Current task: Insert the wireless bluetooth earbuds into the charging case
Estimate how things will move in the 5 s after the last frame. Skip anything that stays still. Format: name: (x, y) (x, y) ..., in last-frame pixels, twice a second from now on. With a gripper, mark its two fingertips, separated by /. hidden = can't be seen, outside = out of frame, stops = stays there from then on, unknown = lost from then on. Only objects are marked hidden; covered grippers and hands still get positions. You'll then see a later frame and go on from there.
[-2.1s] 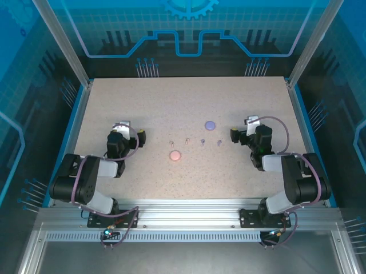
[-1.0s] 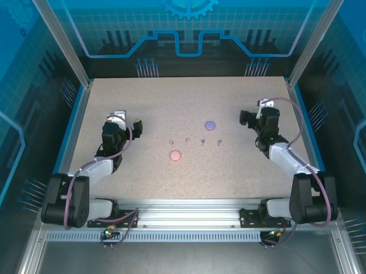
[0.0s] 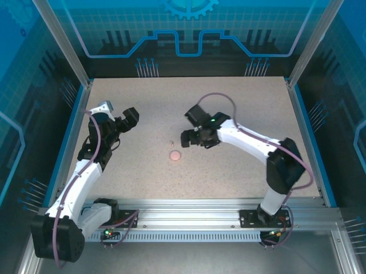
pink charging case: (175, 155) (175, 155) (175, 155) (175, 155) (175, 155) (175, 154) (174, 148) (175, 140) (175, 137) stops
robot's left gripper: (117, 119)/(133, 110) (121, 134)/(132, 122) (124, 145)/(133, 131) (125, 146)/(134, 133) (126, 147)/(135, 133) (133, 148)/(143, 136) (139, 153)/(148, 143) (153, 152)/(162, 146) (164, 144)/(175, 141) (167, 141)/(174, 138) (169, 139)/(173, 138)
robot's right gripper: (187, 143)/(205, 141) (170, 157)/(188, 155) (169, 157)/(185, 156) (169, 157)/(184, 156) (170, 156)/(180, 156) (172, 157)/(181, 157) (172, 144)/(181, 145) (173, 132)/(180, 137) (172, 135)/(179, 141) (169, 136)/(176, 142) (169, 135)/(176, 141)

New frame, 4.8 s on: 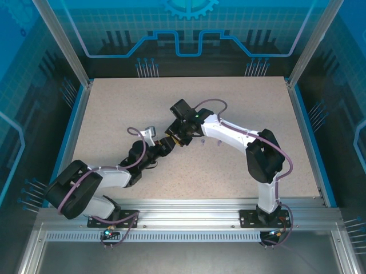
pink charging case: (173, 138) (173, 138) (173, 138) (175, 139) (183, 139) (187, 144) stops
robot's left gripper: (168, 140)/(174, 138) (170, 139)/(173, 138) (171, 138)/(173, 137) (172, 140)/(174, 140) (181, 138)/(183, 139) (184, 145)/(186, 145) stops
robot's right gripper: (169, 135)/(176, 141) (169, 135)/(176, 141) (169, 134)/(177, 141) (190, 120)/(202, 133) (201, 140)/(216, 140) (193, 146)/(205, 143) (190, 146)/(202, 143) (194, 142)/(206, 140) (196, 143)/(204, 141) (194, 146)/(198, 144) (192, 145)/(196, 144)

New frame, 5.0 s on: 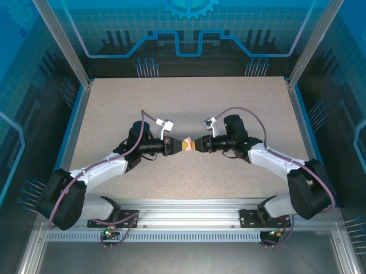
robot's left gripper: (185, 144)/(186, 145) (185, 144)/(186, 145) (185, 143)/(187, 143) (185, 142)/(187, 143) (185, 142)/(186, 142) (185, 141)/(186, 142) (183, 140)/(185, 140) (183, 140)/(185, 140) (183, 140)/(184, 140) (182, 140)/(183, 141) (178, 137)/(180, 138)

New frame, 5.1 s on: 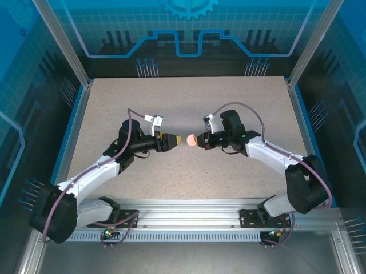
pink charging case: (192, 140) (191, 143) (191, 147) (189, 147) (190, 146) (188, 145) (181, 139) (160, 119) (149, 106) (146, 104) (146, 103)
robot's left gripper: (174, 136)/(180, 138) (179, 135)/(185, 139) (182, 138)/(186, 141) (185, 145)/(188, 147) (187, 148)/(189, 149) (188, 148)/(189, 148) (179, 142)/(181, 143) (155, 119)/(158, 120) (149, 109)/(152, 110) (146, 107)/(149, 108) (146, 107)/(149, 107)
robot's right gripper: (195, 141)/(195, 141) (197, 140)/(197, 140) (194, 145)/(195, 145) (192, 144)/(192, 144) (193, 144)/(193, 144) (192, 144)/(194, 142) (202, 127)/(212, 123) (192, 141)/(204, 140) (172, 141)/(182, 139) (170, 144)/(179, 142) (169, 144)/(175, 142)

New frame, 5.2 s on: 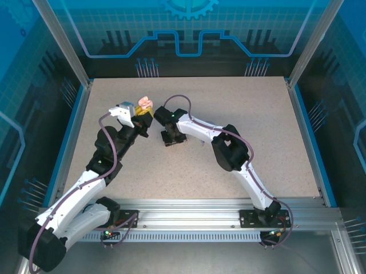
pink charging case: (145, 103) (145, 103) (145, 103) (145, 103) (145, 103) (145, 102) (148, 104) (154, 105) (161, 104) (167, 97) (169, 96)
robot's left gripper: (146, 107)/(149, 107) (145, 106)/(149, 107) (145, 106)/(149, 107) (145, 106)/(149, 107) (145, 106)/(149, 107) (145, 106)/(149, 107) (148, 107)/(151, 108) (154, 108)/(158, 110) (161, 106)/(164, 109) (167, 100)/(170, 103) (170, 99)/(173, 102)
robot's right gripper: (169, 144)/(175, 142) (171, 143)/(175, 142) (169, 144)/(175, 142) (170, 143)/(176, 143) (172, 143)/(175, 143) (173, 143)/(175, 143) (177, 133)/(180, 133) (191, 112)/(194, 112) (192, 88)/(194, 88) (181, 80)/(184, 79) (171, 88)/(173, 86)

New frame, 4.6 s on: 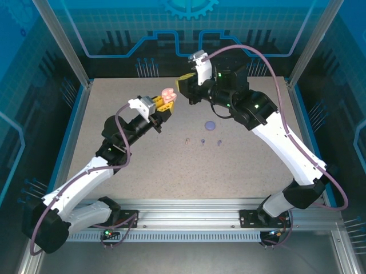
robot's right gripper: (178, 81)/(181, 80) (171, 88)/(173, 87) (171, 89)/(172, 88) (171, 90)/(172, 89) (171, 92)/(173, 91) (170, 95)/(172, 94) (175, 90)/(177, 89) (176, 91)/(177, 90) (173, 93)/(174, 92) (172, 97)/(173, 95) (167, 98)/(175, 88)

